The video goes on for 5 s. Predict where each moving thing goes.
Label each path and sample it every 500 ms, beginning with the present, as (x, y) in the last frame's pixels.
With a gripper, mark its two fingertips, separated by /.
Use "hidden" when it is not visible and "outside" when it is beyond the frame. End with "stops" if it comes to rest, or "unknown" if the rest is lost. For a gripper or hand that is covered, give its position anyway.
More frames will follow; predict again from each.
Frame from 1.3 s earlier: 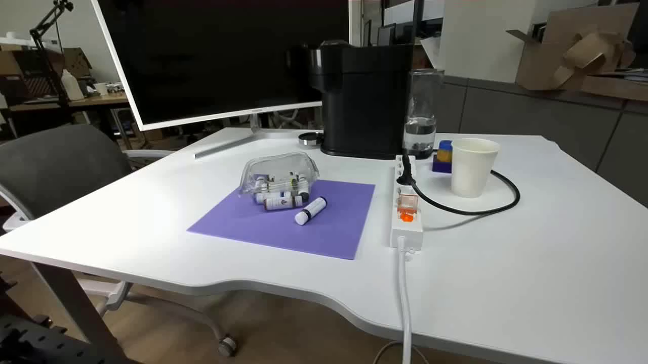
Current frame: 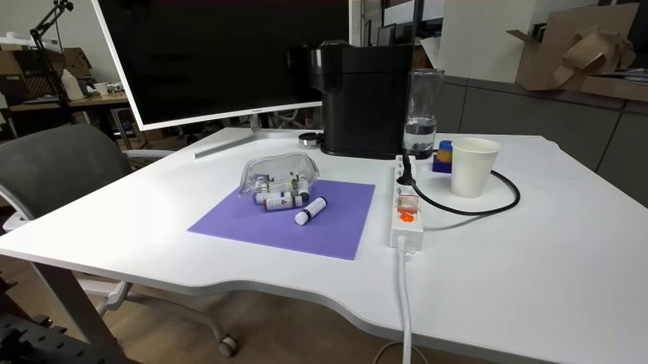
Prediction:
black Robotiq gripper: outside outside outside outside outside (385, 113)/(455, 112) (389, 134)/(445, 134) (396, 174)/(427, 175) (405, 195)/(416, 196) (410, 203)/(415, 203) (411, 214)/(416, 214)

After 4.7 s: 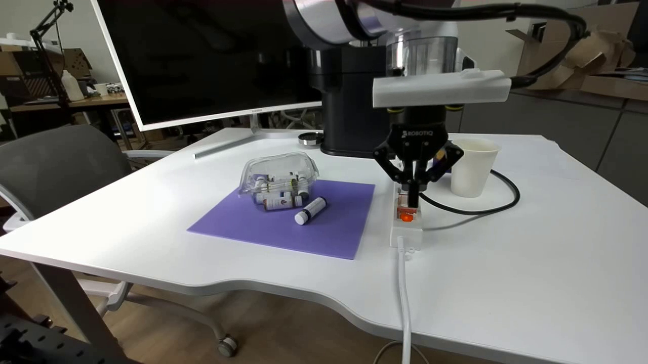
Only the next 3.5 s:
black Robotiq gripper: (410, 207)/(416, 207) (409, 216)/(414, 216) (404, 217)/(409, 217) (402, 219)/(408, 219) (407, 218)/(412, 218) (400, 211)/(410, 210) (378, 186)/(410, 184) (355, 162)/(409, 157)

